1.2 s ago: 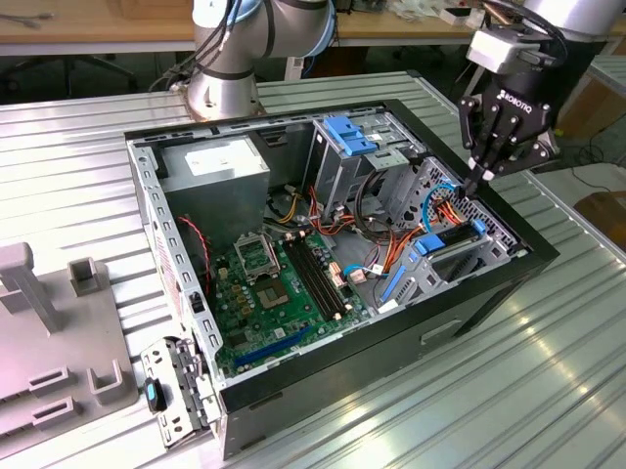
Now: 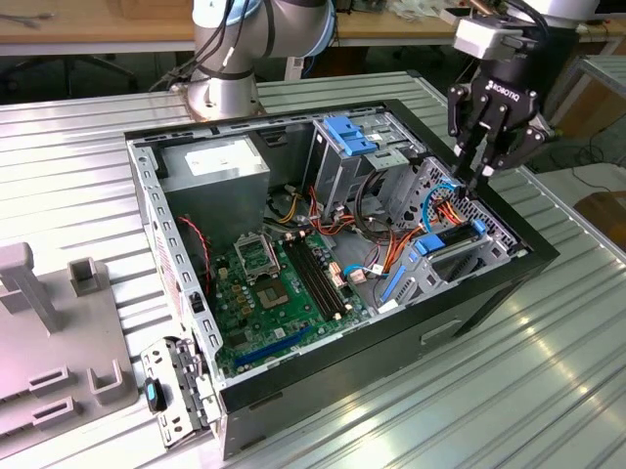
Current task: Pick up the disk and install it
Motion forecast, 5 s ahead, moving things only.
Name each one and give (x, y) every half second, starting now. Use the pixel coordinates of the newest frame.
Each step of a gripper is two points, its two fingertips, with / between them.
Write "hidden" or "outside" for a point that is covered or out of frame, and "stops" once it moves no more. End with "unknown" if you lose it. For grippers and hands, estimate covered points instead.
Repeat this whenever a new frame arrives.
gripper: (464, 176)/(479, 186) (462, 188)/(472, 195) (468, 193)/(473, 196) (469, 194)/(473, 197) (475, 201)/(479, 204) (475, 204)/(479, 206) (469, 204)/(473, 207) (469, 212)/(473, 215) (466, 213)/(470, 216) (463, 215)/(467, 218) (461, 215)/(465, 218)

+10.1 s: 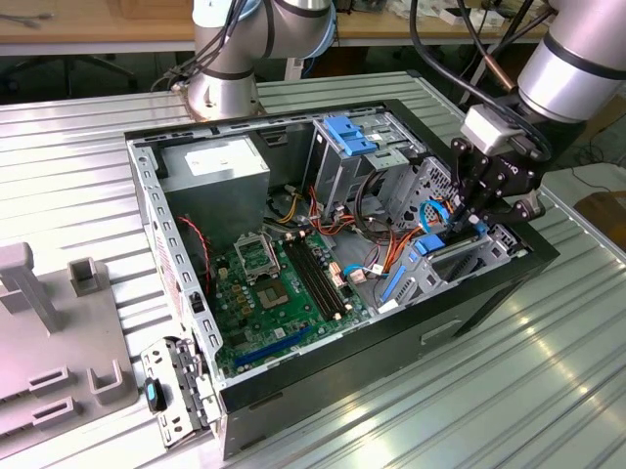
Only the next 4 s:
gripper: (461, 221)/(465, 225) (460, 222)/(464, 226) (459, 223)/(463, 227) (458, 225)/(461, 228) (456, 223)/(463, 231) (461, 215)/(468, 223) (466, 209)/(473, 217) (470, 212)/(470, 213) (470, 212)/(470, 213)

